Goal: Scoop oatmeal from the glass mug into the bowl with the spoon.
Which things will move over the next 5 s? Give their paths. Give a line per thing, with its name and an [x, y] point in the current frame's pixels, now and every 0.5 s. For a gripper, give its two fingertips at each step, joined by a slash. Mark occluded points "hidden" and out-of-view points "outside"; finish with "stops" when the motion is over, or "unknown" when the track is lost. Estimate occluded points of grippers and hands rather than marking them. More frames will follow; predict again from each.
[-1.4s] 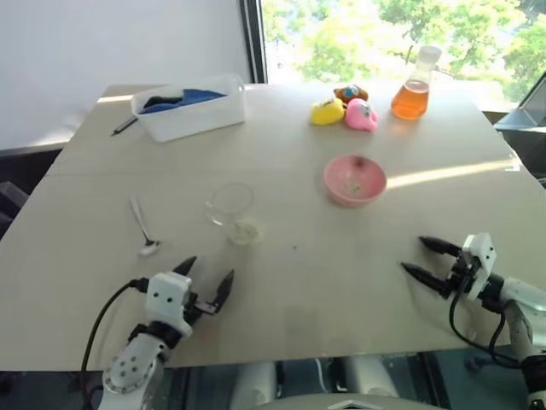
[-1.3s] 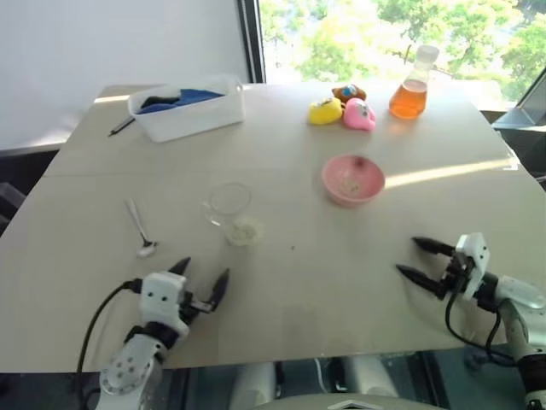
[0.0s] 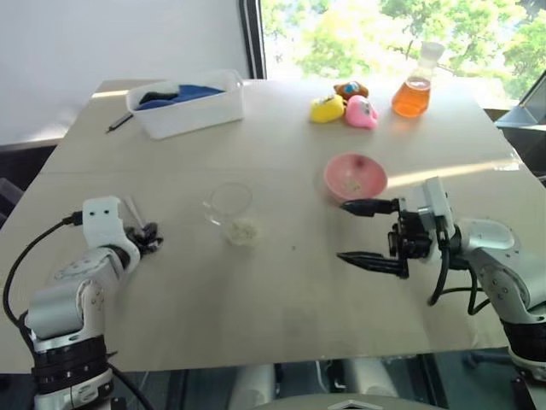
metal spoon: [143, 231] [125, 213] [145, 148] [230, 128] [280, 208] [307, 237] [314, 230] [317, 227] [322, 207] [333, 187] [338, 183]
left gripper: [136, 234]/[154, 228] [124, 219]/[131, 216] [146, 155]/[153, 155] [227, 130]/[233, 133] [277, 206]/[282, 212] [304, 236]/[308, 242] [311, 230]/[315, 237] [304, 221]/[312, 233] [240, 175]/[260, 193] [144, 163]/[174, 173] [142, 207]/[169, 212]
right gripper: [337, 255]/[340, 206] [334, 246]/[339, 199] [331, 222]/[339, 178] [332, 199]/[336, 160] [339, 214]/[326, 179] [331, 218]/[315, 188] [319, 200]/[313, 185] [316, 186]/[316, 182] [324, 170]/[326, 166] [340, 154]/[342, 151] [345, 153]/[348, 149]

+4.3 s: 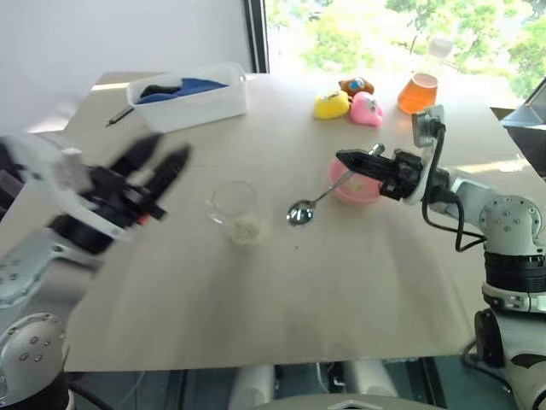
metal spoon: [329, 190] [338, 183] [339, 183] [341, 182] [343, 181] [342, 181] [343, 181] [342, 180] [340, 179] [338, 181] [333, 180]
left gripper: [161, 132]/[189, 145] [119, 210]/[150, 214] [177, 202]/[197, 208] [191, 200]/[205, 205] [205, 198]/[213, 202] [212, 198]/[219, 202] [211, 195]/[217, 201] [213, 195]/[219, 200] [212, 196]/[218, 202] [201, 196]/[207, 200] [198, 197]/[204, 201]
right gripper: [336, 155]/[338, 152] [345, 153]/[347, 149] [346, 152]/[348, 149] [348, 152]/[351, 149] [351, 151]/[353, 149] [350, 151]/[353, 148] [350, 151]/[353, 148] [349, 149]/[352, 146] [347, 147]/[349, 145] [345, 149]/[348, 146] [341, 148]/[343, 146]

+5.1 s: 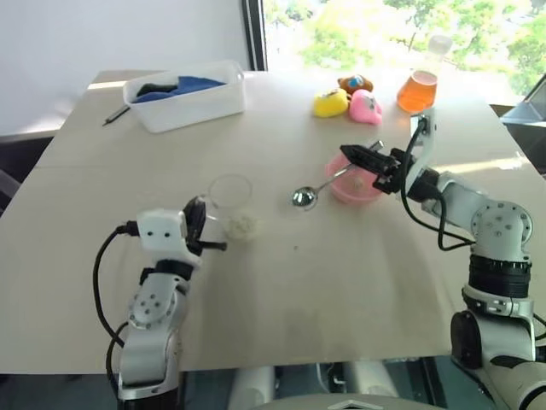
metal spoon: [332, 179] [329, 171] [335, 175] [343, 181] [349, 184] [347, 179] [317, 162] [273, 138] [277, 153] [281, 168] [279, 170]
glass mug: [234, 208] [238, 205] [239, 206] [241, 206] [242, 205] [245, 204] [263, 196] [270, 190] [266, 192] [263, 194] [257, 194]
spoonful of oatmeal: [242, 225] [246, 222] [246, 222] [249, 223] [249, 222] [248, 221] [260, 214] [264, 207] [262, 209] [260, 212] [256, 212]
left gripper: [198, 197]/[204, 201] [200, 196]/[210, 201] [194, 196]/[220, 204] [198, 190]/[221, 202] [209, 189]/[221, 200] [217, 186]/[223, 192] [240, 173]/[245, 179] [246, 167]/[251, 173] [241, 170]/[247, 176] [236, 173]/[242, 179] [232, 173]/[237, 179]
right gripper: [340, 148]/[342, 145] [337, 138]/[340, 136] [343, 143]/[345, 140] [351, 152]/[354, 149] [357, 157]/[360, 154] [357, 151]/[360, 148] [328, 126]/[331, 121] [231, 97]/[235, 91] [250, 115]/[253, 110] [268, 134]/[272, 129] [272, 138]/[276, 134]

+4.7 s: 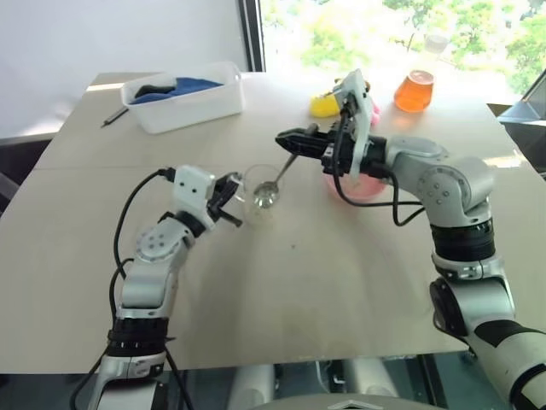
metal spoon: [282, 172] [276, 169] [267, 171] [265, 185] [274, 179] [287, 169] [302, 159] [316, 146] [322, 143] [328, 138] [334, 134]
glass mug: [260, 195] [255, 194] [252, 193] [256, 192] [258, 193] [266, 189] [278, 184] [286, 180] [287, 178] stops
spoonful of oatmeal: [258, 213] [254, 212] [252, 211] [254, 210] [255, 204] [264, 195] [277, 183] [285, 171] [289, 165] [293, 158] [298, 151]
left gripper: [235, 173]/[241, 179] [230, 173]/[235, 179] [227, 171]/[232, 177] [230, 168]/[235, 174] [234, 167]/[239, 173] [242, 165]/[247, 171] [254, 162]/[259, 168] [260, 159]/[266, 165] stops
right gripper: [275, 140]/[278, 136] [271, 137]/[274, 132] [259, 145]/[262, 140] [251, 168]/[255, 162] [267, 157]/[270, 152] [286, 138]/[290, 135] [306, 125]/[310, 122] [324, 113]/[327, 110] [333, 113]/[335, 110] [341, 110]/[344, 106] [350, 107]/[353, 103]

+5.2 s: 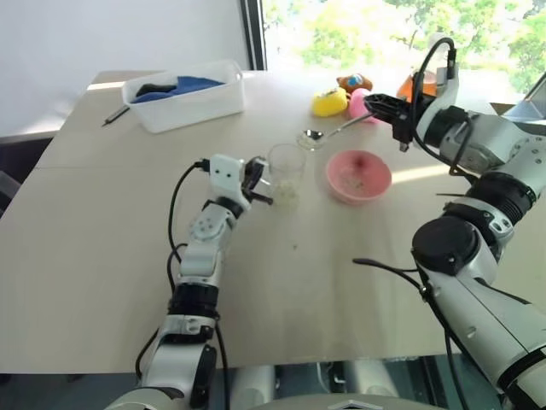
metal spoon: [343, 127] [371, 144] [373, 144] [367, 145] [324, 110] [288, 140] [277, 175] stops
glass mug: [285, 175] [276, 174] [271, 174] [270, 174] [270, 174] [270, 178] stops
spoonful of oatmeal: [308, 143] [339, 158] [345, 174] [346, 181] stops
left gripper: [258, 157]/[264, 163] [250, 158]/[256, 163] [243, 158]/[249, 163] [241, 158]/[247, 163] [242, 160]/[248, 165] [242, 163]/[249, 168] [241, 167]/[248, 172] [240, 167]/[247, 172] [235, 169]/[253, 175] [219, 184]/[243, 194] [204, 238]/[237, 258]
right gripper: [363, 100]/[366, 97] [390, 120]/[393, 116] [379, 116]/[382, 112] [364, 121]/[367, 117] [334, 73]/[337, 69] [288, 107]/[291, 104] [273, 96]/[284, 91] [326, 138]/[342, 127] [367, 171]/[385, 157] [387, 182]/[405, 167] [398, 254]/[416, 233]

